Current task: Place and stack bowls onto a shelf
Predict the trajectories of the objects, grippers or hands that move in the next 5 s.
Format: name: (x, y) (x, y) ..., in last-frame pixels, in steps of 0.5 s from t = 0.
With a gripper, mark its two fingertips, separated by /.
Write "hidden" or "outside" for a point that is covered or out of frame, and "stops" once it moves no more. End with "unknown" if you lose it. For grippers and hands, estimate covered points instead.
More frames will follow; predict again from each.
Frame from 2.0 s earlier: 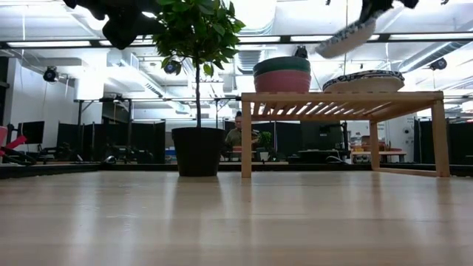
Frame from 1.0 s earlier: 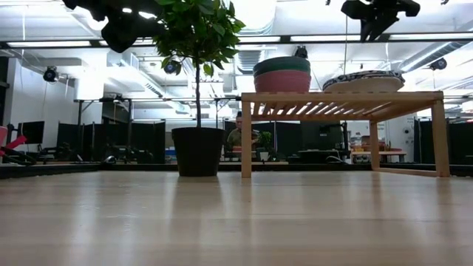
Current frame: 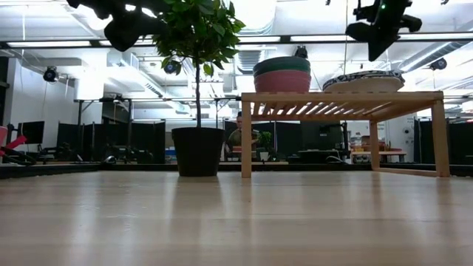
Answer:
robot's left gripper: (169, 29)/(166, 10) (173, 35)/(172, 16) (174, 37)/(173, 17) (174, 37)/(173, 18) (176, 34)/(174, 15) (176, 34)/(174, 15) (177, 31)/(175, 13) (178, 24)/(175, 4) (178, 25)/(175, 5) (163, 44)/(161, 26) (161, 45)/(158, 27)
robot's right gripper: (372, 57)/(372, 57) (370, 53)/(370, 53) (365, 60)/(365, 60) (349, 65)/(349, 65) (352, 67)/(352, 67) (341, 82)/(341, 82) (345, 57)/(348, 57) (346, 76)/(353, 73) (342, 73)/(350, 71) (350, 53)/(354, 52) (357, 69)/(357, 69)

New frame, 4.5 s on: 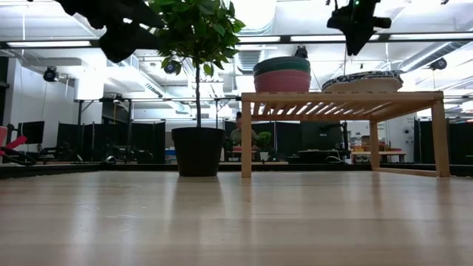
red bowl: (0, 149) (0, 149) (0, 149) (0, 149) (0, 149) (0, 149) (0, 149) (0, 149) (1, 149) (14, 137) (67, 83)
robot's left gripper: (163, 44)/(161, 26) (161, 45)/(158, 27) (161, 45)/(158, 26) (162, 44)/(159, 26) (158, 45)/(154, 25) (46, 67)/(42, 30) outside outside outside outside (45, 51)/(45, 51)
robot's right gripper: (350, 53)/(354, 52) (357, 69)/(357, 69) (359, 77)/(359, 77) (359, 83)/(359, 82) (351, 68)/(351, 68) (339, 27)/(339, 27) (324, 13)/(324, 13) (315, 27)/(315, 27) (313, 17)/(313, 17) (299, 4)/(299, 4) outside

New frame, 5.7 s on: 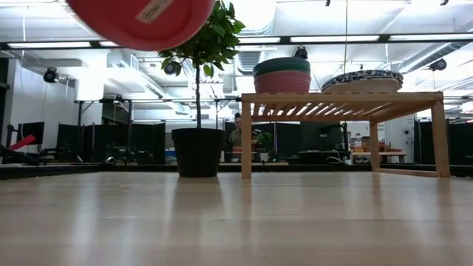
red bowl: (140, 7) (172, 9) (208, 10) (265, 8) (289, 32) (286, 55) (284, 58) (280, 57) stops
robot's right gripper: outside outside outside outside (272, 41)/(272, 41) (273, 59)/(273, 59) (267, 55)/(268, 55) (266, 41)/(268, 42) (263, 21)/(264, 21) (265, 41)/(265, 41) (260, 39)/(260, 39)

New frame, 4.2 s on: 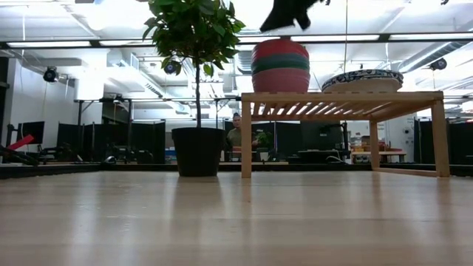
robot's left gripper: outside outside outside outside outside (106, 18)/(101, 12) (107, 37)/(104, 32) (112, 62)/(109, 58) (115, 75)/(114, 72) stops
robot's right gripper: (263, 28)/(263, 28) (264, 34)/(264, 34) (255, 52)/(255, 52) (267, 18)/(267, 18) (304, 23)/(304, 23) (335, 41)/(335, 41) (360, 57)/(360, 57) (366, 76)/(366, 76) (365, 80)/(365, 80) stops

